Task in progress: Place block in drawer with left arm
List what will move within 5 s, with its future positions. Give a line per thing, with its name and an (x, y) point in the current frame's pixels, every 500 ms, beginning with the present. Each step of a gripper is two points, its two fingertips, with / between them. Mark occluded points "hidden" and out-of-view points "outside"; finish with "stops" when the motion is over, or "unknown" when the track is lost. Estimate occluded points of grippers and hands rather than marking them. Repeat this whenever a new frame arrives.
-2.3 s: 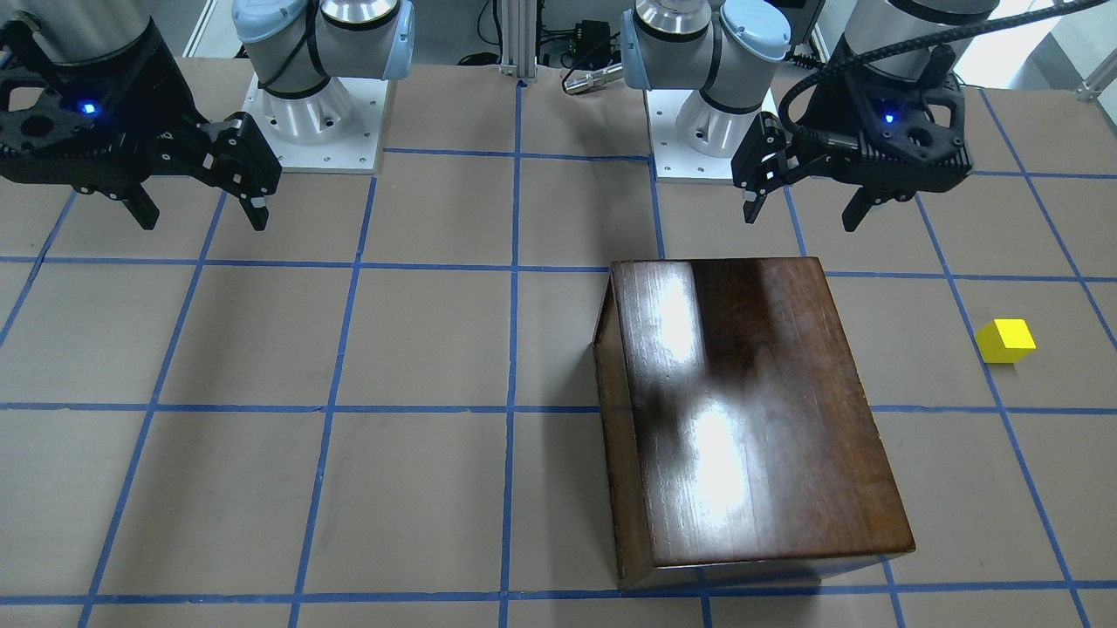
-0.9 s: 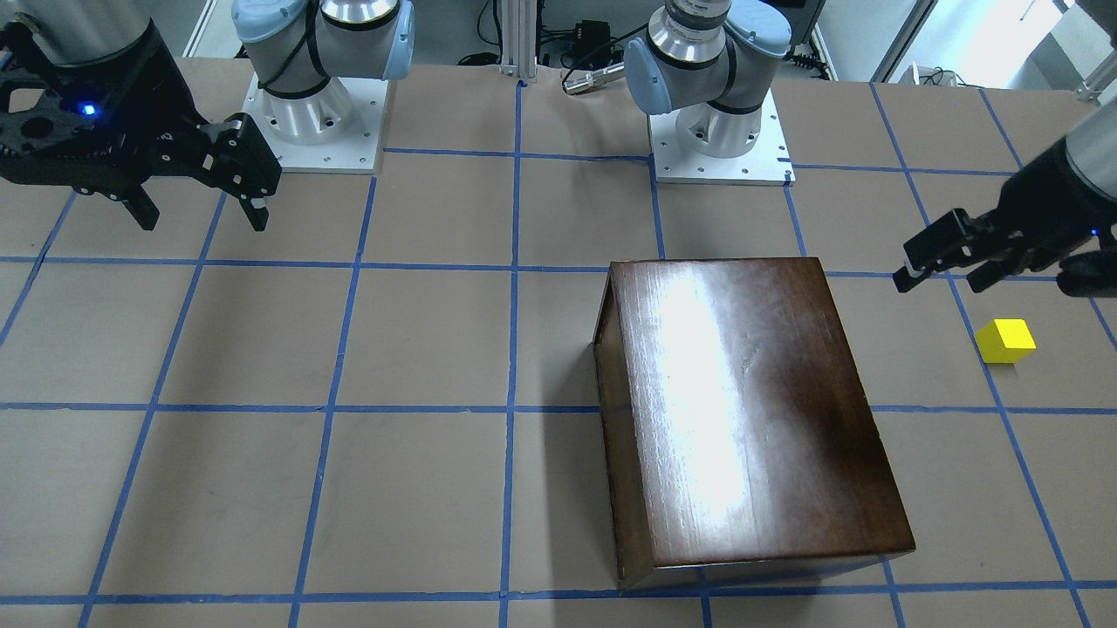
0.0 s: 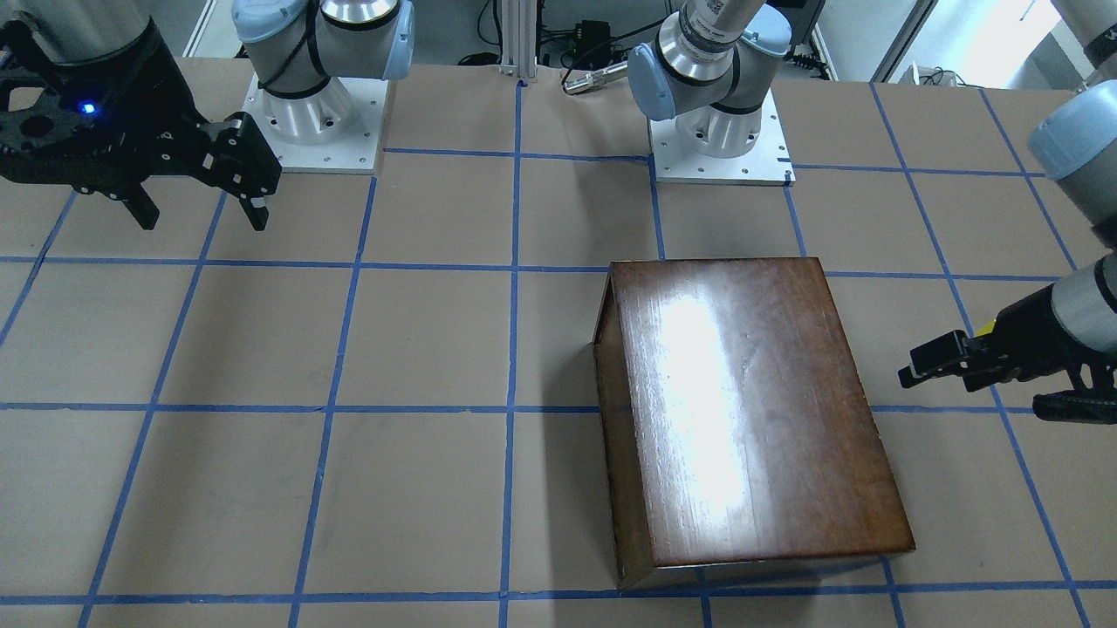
wooden drawer: hidden hidden hidden hidden hidden hidden hidden hidden hidden (763, 404) (791, 403)
robot's left gripper: (962, 383)/(902, 379) (938, 389)/(882, 386) (924, 398)/(870, 394) (920, 403)/(866, 398) (911, 407)/(859, 402) (903, 410)/(853, 405) (900, 413)/(850, 409) (903, 414)/(853, 409) (909, 413)/(859, 407) (920, 413)/(869, 406) (940, 408)/(891, 405)

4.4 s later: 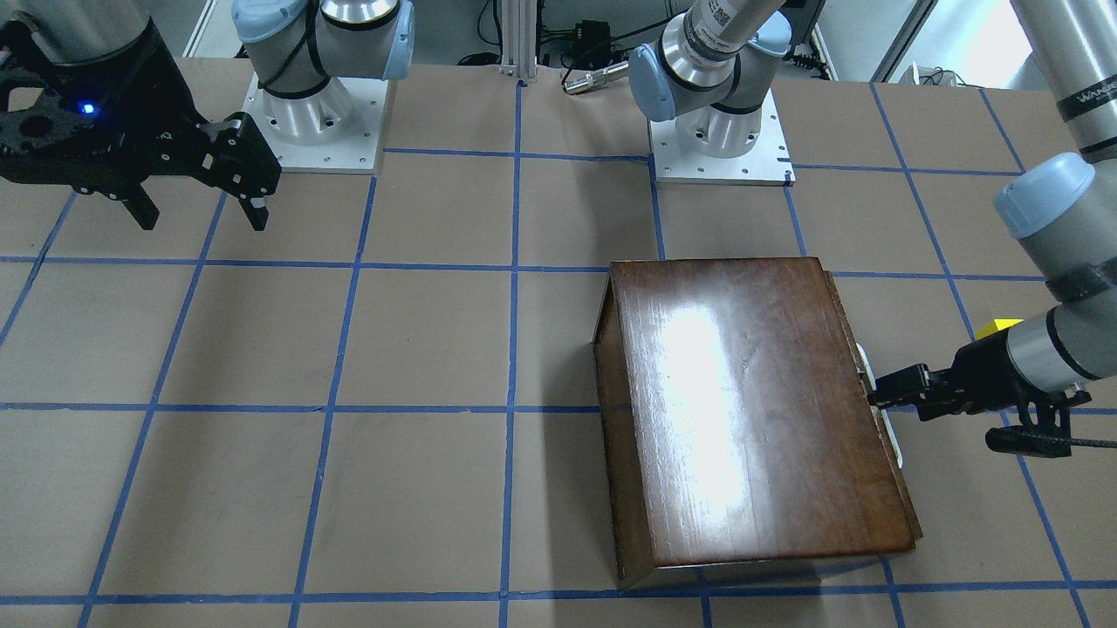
wooden drawer: (759, 405) (787, 403) (812, 402) (832, 401) (844, 399) stops
robot's left gripper: (918, 413)/(867, 406) (936, 409)/(887, 405) (960, 403)/(913, 402) (980, 395)/(937, 397) (989, 392)/(946, 395) (992, 392)/(950, 395) (997, 388)/(954, 392) (1042, 359)/(992, 357) (1100, 319)/(1040, 292) (1091, 330)/(1033, 292) (1070, 344)/(1024, 297)

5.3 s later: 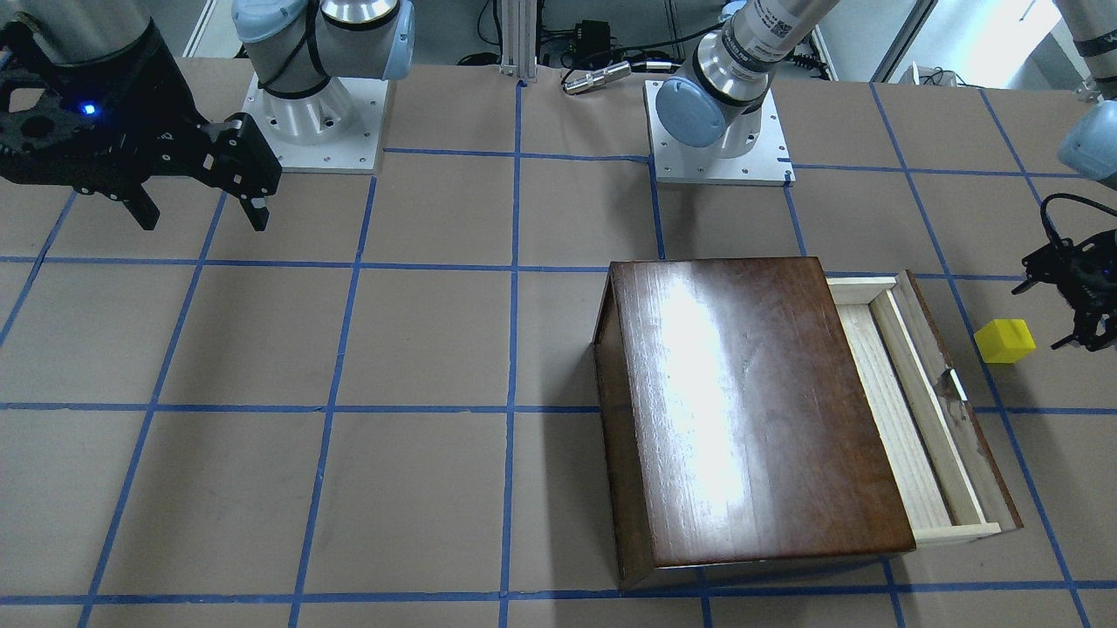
yellow block: (1005, 340) (1005, 340) (1005, 340) (1005, 340) (1005, 340) (1005, 340) (1005, 340) (1003, 338) (1002, 337) (1018, 332) (1054, 321)
robot's left gripper: (1053, 345)/(1017, 295) (1038, 350)/(1011, 299) (1025, 353)/(1005, 303) (1021, 358)/(1001, 307) (1018, 361)/(999, 311) (1015, 362)/(996, 312) (1008, 362)/(989, 313) (1007, 360)/(991, 320) (1003, 356)/(992, 327) (1009, 355)/(999, 326) (1051, 346)/(1037, 316)

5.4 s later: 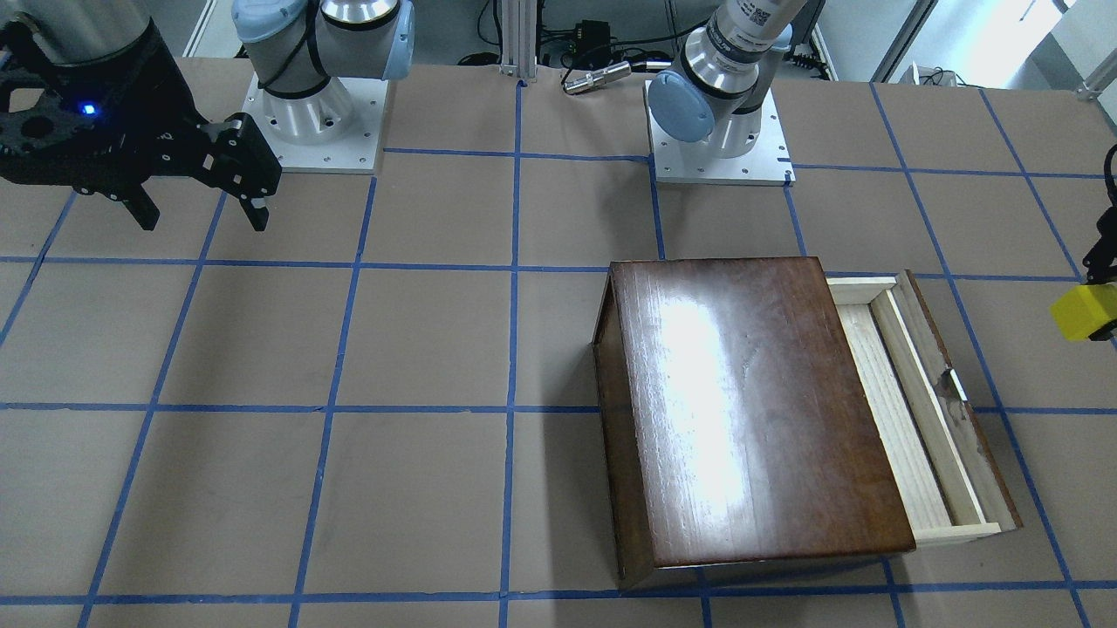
yellow block: (1086, 312) (1033, 341) (981, 370) (948, 375) (926, 378) (912, 379) (902, 382) (899, 387) (896, 391) stops
robot's left gripper: (1091, 339)/(1072, 305) (1055, 377)/(1035, 337) (988, 398)/(972, 356) (945, 402)/(932, 360) (922, 404)/(910, 363) (907, 406)/(895, 367) (894, 406)/(882, 367) (899, 414)/(884, 366) (927, 414)/(905, 360) (945, 388)/(901, 335) (887, 348)/(818, 299)

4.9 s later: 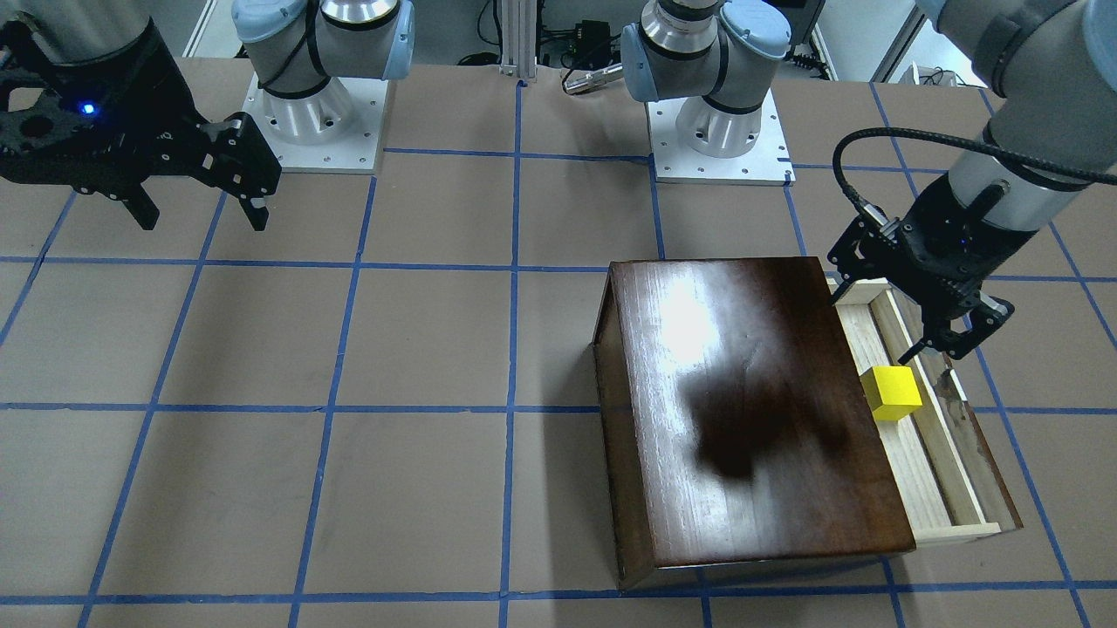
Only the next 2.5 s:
robot's left gripper: (898, 358)/(835, 306) (860, 324)/(775, 286) (835, 282)/(747, 261) (821, 253)/(738, 254) (796, 246)/(716, 255) (801, 244)/(718, 247)

